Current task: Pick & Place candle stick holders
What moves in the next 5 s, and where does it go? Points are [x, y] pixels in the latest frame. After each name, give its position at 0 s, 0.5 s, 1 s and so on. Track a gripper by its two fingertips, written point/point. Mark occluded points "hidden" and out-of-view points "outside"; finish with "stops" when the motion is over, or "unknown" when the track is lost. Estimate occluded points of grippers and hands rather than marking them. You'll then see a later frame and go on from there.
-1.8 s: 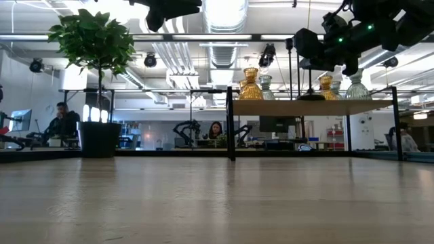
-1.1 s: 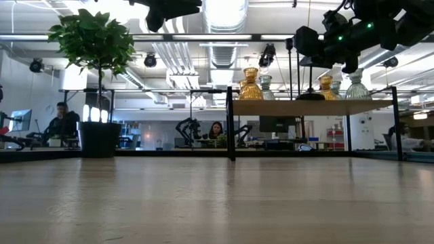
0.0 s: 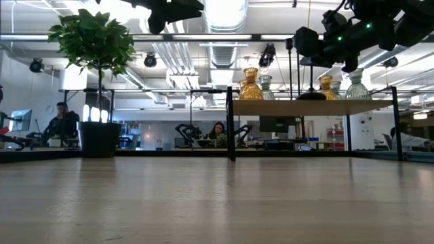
robot's left gripper: [200, 15]/[202, 9] [200, 14]/[202, 8] [200, 14]/[202, 8] [200, 14]/[202, 8] [200, 14]/[202, 8] [200, 14]/[202, 8] [200, 14]/[202, 8] [200, 14]/[202, 8] [200, 14]/[202, 8] [199, 13]/[202, 7] [155, 1]/outside
robot's right gripper: [301, 63]/[301, 63] [299, 63]/[299, 63] [296, 63]/[300, 64] [295, 66]/[302, 67] [296, 65]/[304, 67] [298, 60]/[307, 64] [300, 61]/[307, 65] [305, 52]/[311, 57] [305, 55]/[311, 61] [324, 48]/[330, 53] [358, 4]/[357, 11]

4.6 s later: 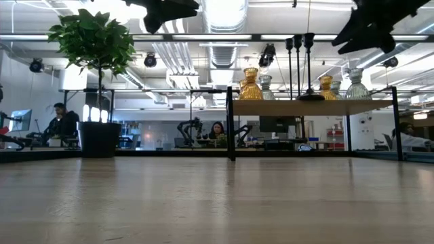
robot's left gripper: [196, 14]/[198, 8] outside [114, 2]/[114, 2] [109, 35]/[109, 34] [107, 49]/[106, 48] [109, 63]/[109, 63] [110, 66]/[110, 66] [112, 63]/[112, 62] [113, 69]/[113, 68] stops
robot's right gripper: [331, 47]/[336, 53] [367, 2]/[366, 3] outside [398, 47]/[398, 47] [389, 43]/[389, 44] [358, 18]/[358, 18] [350, 43]/[350, 43] [351, 60]/[351, 60] [341, 77]/[341, 77] [340, 81]/[340, 81] [354, 70]/[354, 70]

